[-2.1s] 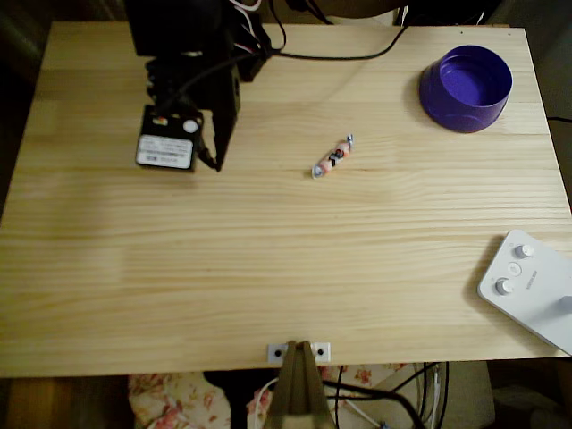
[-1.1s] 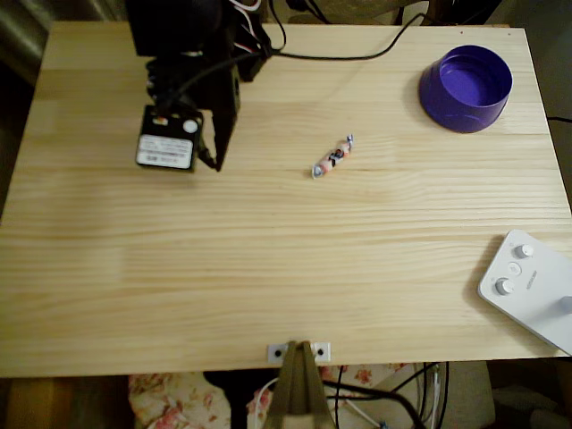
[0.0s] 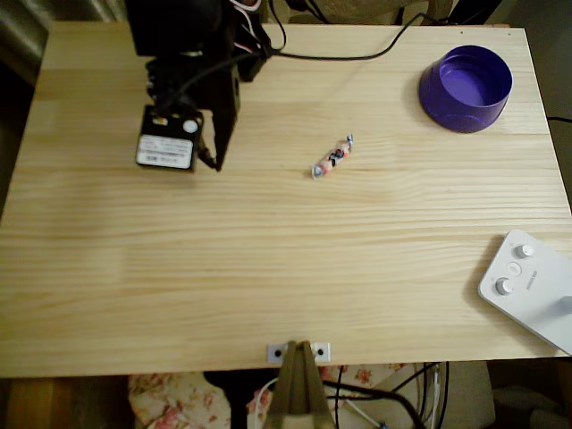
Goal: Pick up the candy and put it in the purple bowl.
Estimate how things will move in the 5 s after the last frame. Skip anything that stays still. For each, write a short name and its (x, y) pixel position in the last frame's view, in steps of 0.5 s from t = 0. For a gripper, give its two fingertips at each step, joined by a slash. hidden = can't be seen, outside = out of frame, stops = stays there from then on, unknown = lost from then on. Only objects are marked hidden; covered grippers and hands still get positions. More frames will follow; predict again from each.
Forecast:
gripper: (217, 171)/(217, 171) (217, 171)/(217, 171) (217, 171)/(217, 171) (213, 171)/(213, 171) (213, 171)/(213, 171) (215, 171)/(215, 171) (230, 171)/(230, 171) (228, 171)/(228, 171) (252, 168)/(252, 168) (304, 136)/(304, 136) (330, 115)/(330, 115)

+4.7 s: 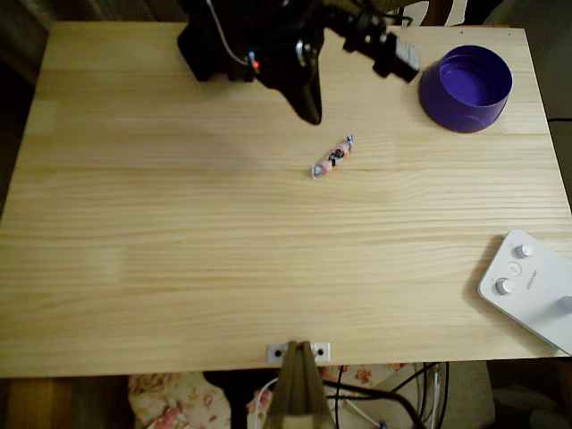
gripper: (317, 125)/(317, 125) (334, 110)/(334, 110) (352, 112)/(355, 121) (364, 131)/(372, 140) (327, 143)/(341, 159) (319, 147)/(338, 165) (317, 141)/(336, 158) (321, 151)/(341, 168) (322, 155)/(341, 172) (322, 155)/(339, 170) (324, 155)/(334, 165)

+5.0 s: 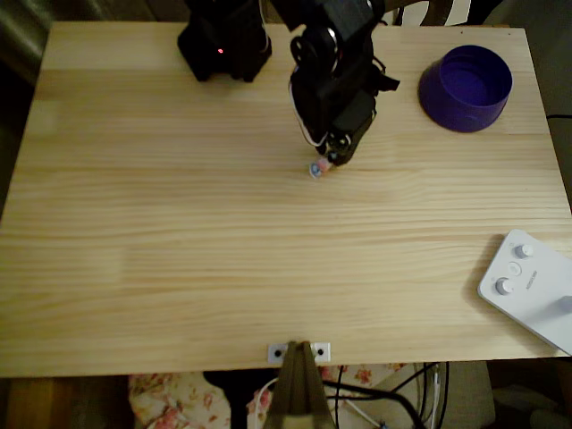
wrapped candy: (332, 156) (337, 156) (345, 155) (390, 108) (443, 48) (493, 11) (512, 28) (504, 48) (470, 89) stops
gripper: (324, 155)/(333, 164) (327, 156)/(332, 162) (344, 159)/(347, 165) (372, 130)/(372, 138) (450, 41)/(449, 49) (507, 1)/(508, 10) (531, 21)/(532, 30) (531, 27)/(532, 36) (497, 56)/(499, 74) (505, 46)/(505, 52) (446, 85)/(446, 86)

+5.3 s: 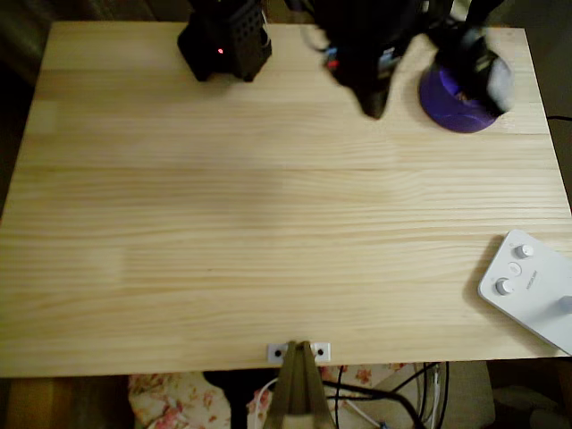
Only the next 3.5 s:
gripper: (374, 120)/(373, 120) (273, 155)/(273, 155) (219, 157)/(219, 157) (208, 156)/(207, 156) stops

